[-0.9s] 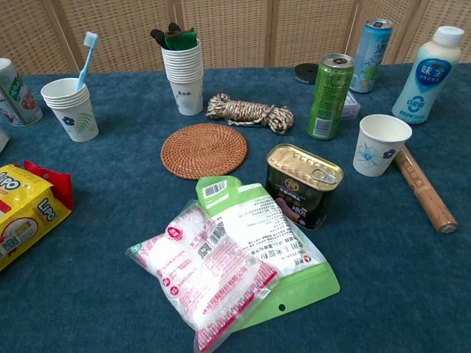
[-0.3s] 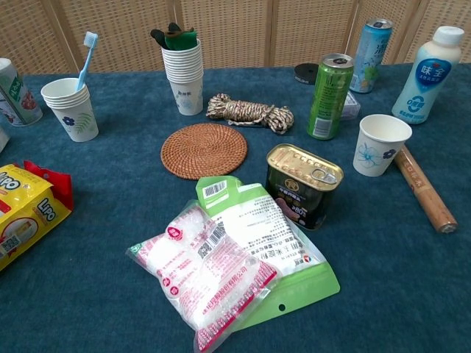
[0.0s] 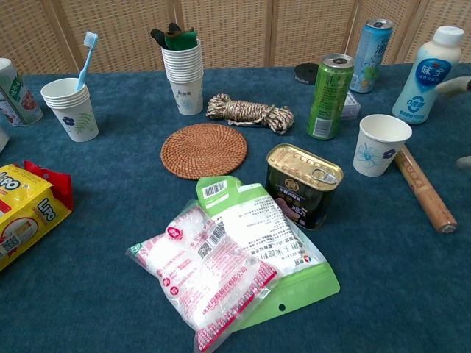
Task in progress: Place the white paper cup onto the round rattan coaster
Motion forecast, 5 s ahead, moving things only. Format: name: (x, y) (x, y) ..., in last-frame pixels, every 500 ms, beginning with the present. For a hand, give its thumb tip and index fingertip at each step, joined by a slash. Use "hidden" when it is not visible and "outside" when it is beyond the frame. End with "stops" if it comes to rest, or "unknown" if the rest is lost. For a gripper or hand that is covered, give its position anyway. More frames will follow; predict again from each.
white paper cup with blue flowers: (380, 144) (380, 144) (380, 144) (385, 141) (385, 129) (337, 91) (261, 112) (218, 121) (204, 128) (194, 133) (188, 126)
five-fingered robot hand: (457, 163)/(436, 89) (397, 170)/(378, 102) (387, 170)/(360, 100) (383, 162)/(368, 106) (378, 147)/(369, 97) (333, 112)/(319, 56) (260, 131)/(244, 77) (220, 138)/(203, 90) (204, 143)/(191, 98) (193, 148)/(181, 104) (189, 146)/(166, 86)

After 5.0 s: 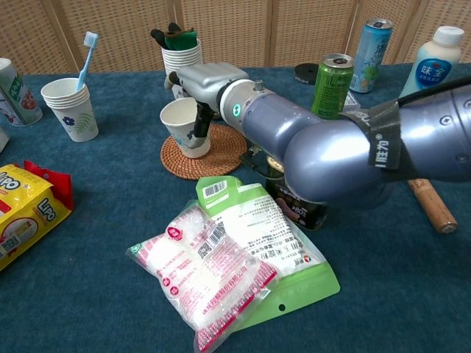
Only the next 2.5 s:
five-fingered robot hand: (189, 146)/(166, 86) (194, 137)/(169, 71) (262, 76)/(251, 20) (362, 34)/(361, 0) outside outside

